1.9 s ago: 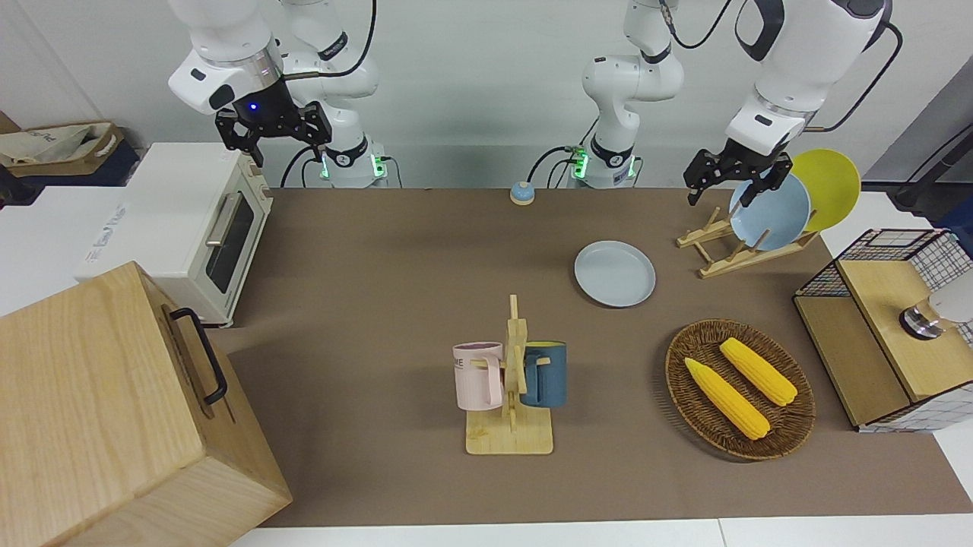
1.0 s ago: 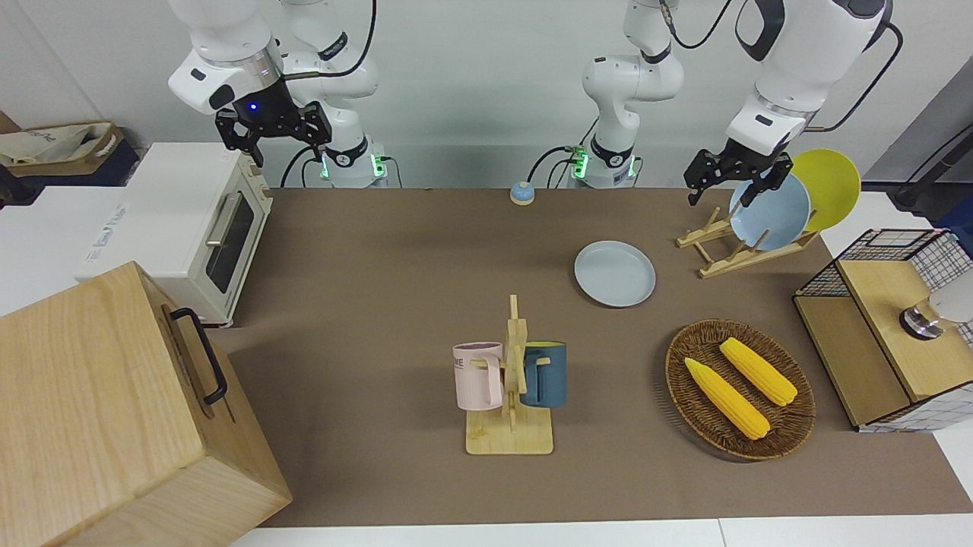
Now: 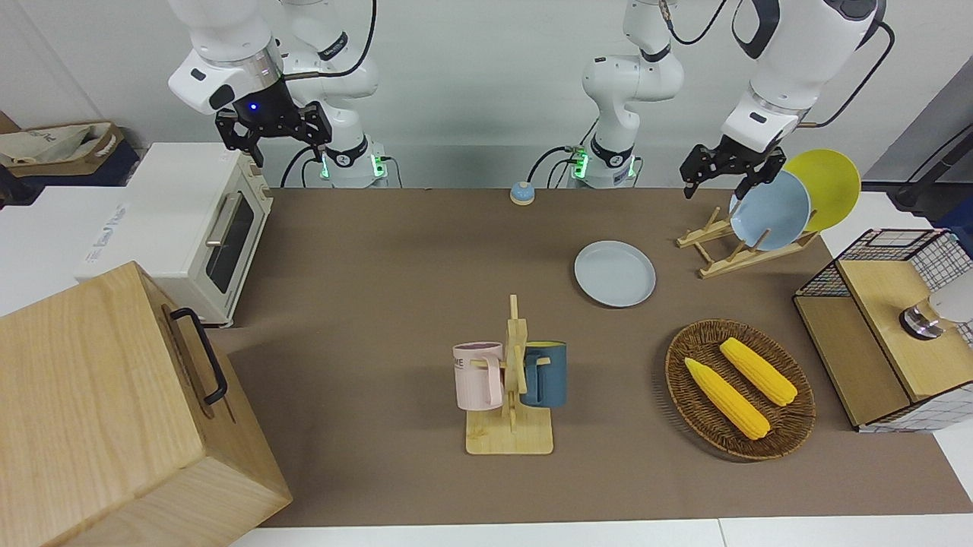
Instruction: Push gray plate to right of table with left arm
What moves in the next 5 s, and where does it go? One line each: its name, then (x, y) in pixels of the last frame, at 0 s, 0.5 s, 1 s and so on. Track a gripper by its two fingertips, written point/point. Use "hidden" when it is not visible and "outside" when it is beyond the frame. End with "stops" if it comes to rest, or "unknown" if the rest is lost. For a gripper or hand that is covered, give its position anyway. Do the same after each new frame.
robot's left gripper: (687, 195)/(734, 196) (680, 180)/(725, 181) (673, 173)/(718, 173) (669, 179)/(713, 180) (663, 195)/(706, 196) (657, 212)/(698, 212) (653, 222)/(693, 223) (650, 227)/(690, 228) (646, 241)/(685, 241) (643, 254)/(680, 253) (638, 265)/(674, 264)

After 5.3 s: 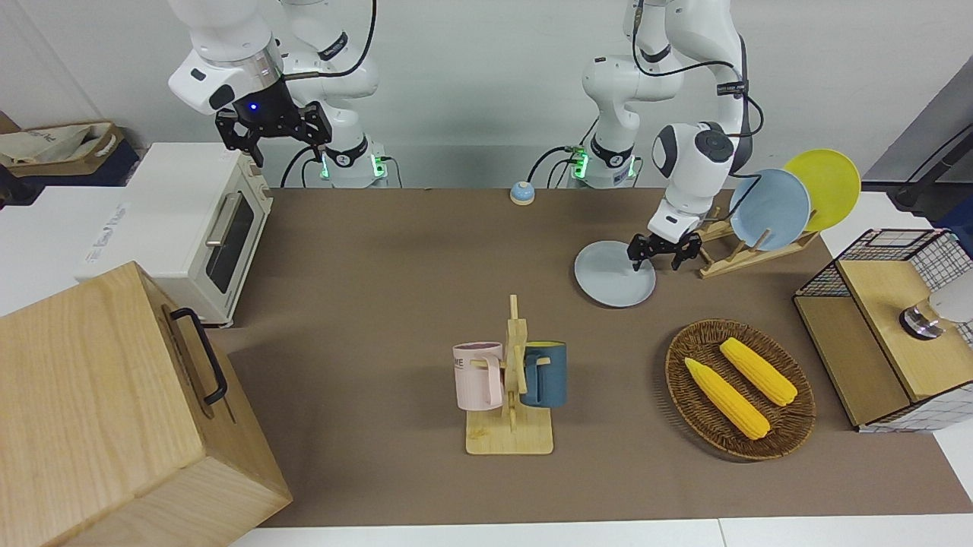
gray plate: (614, 273) (614, 273) (614, 273) (615, 273) (616, 273) (616, 273) (597, 273) (573, 273) (554, 272) (523, 274) (496, 276)
robot's left gripper: (636, 269)/(671, 268) (634, 271)/(670, 270) (636, 272)/(667, 271) (643, 274)/(657, 273) (650, 274)/(651, 274) (647, 274)/(647, 274) (623, 273)/(623, 273) (606, 271)/(606, 271) (587, 269)/(587, 269) (551, 271)/(551, 271) (529, 272)/(530, 272)

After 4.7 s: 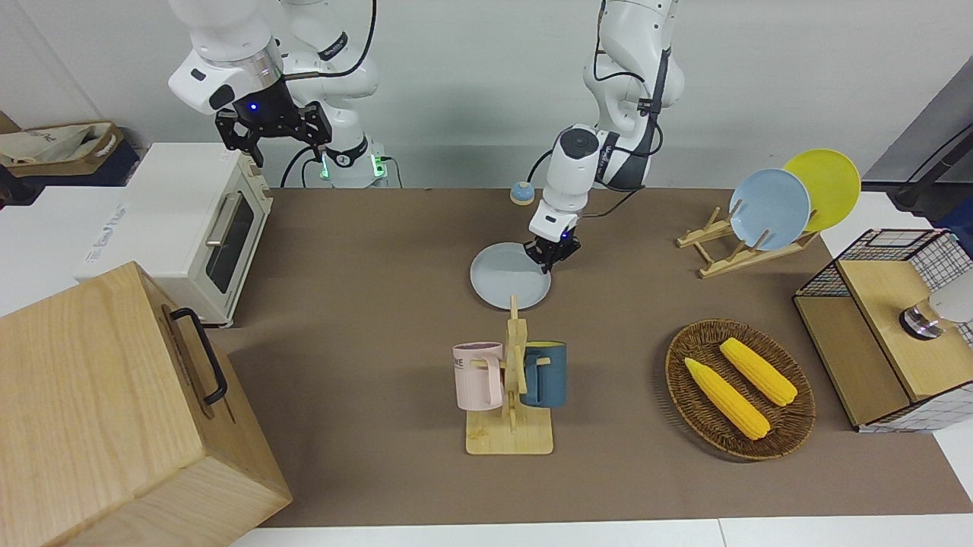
gray plate: (511, 275) (488, 277) (459, 277) (444, 276) (426, 275) (401, 275) (392, 275) stops
robot's left gripper: (543, 272)/(544, 272) (523, 271)/(524, 271) (497, 270)/(497, 270) (472, 268)/(472, 268) (453, 268)/(453, 268) (435, 267)/(435, 267) (426, 267)/(426, 267) (426, 267)/(427, 267) (414, 270)/(440, 264) (410, 270)/(445, 262) (418, 271)/(454, 264)

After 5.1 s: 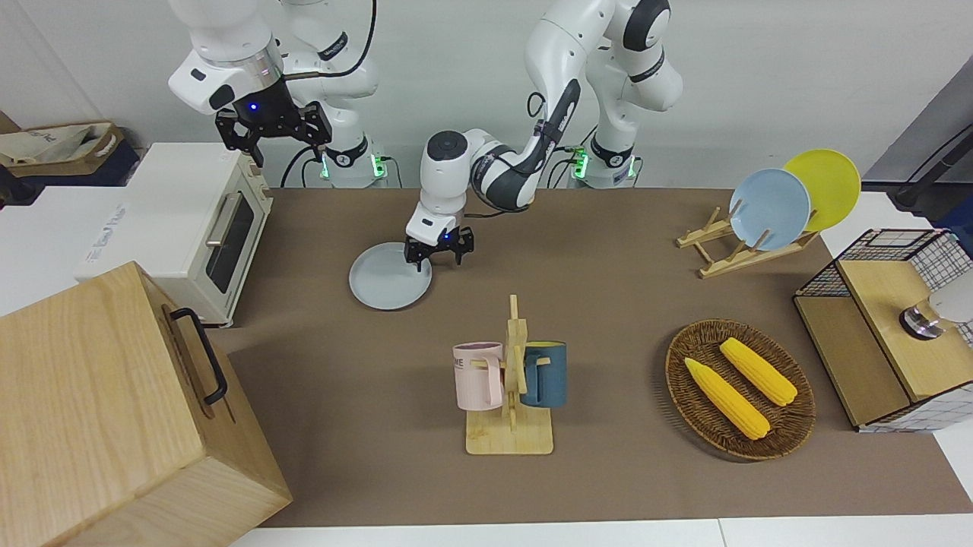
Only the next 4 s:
robot's left gripper: (422, 270)/(458, 263) (449, 262)/(487, 256) (488, 246)/(528, 240) (525, 232)/(567, 227) (576, 217)/(620, 215) (633, 199)/(679, 201) (675, 191)/(721, 194) (709, 184)/(756, 187) (720, 179)/(768, 183)

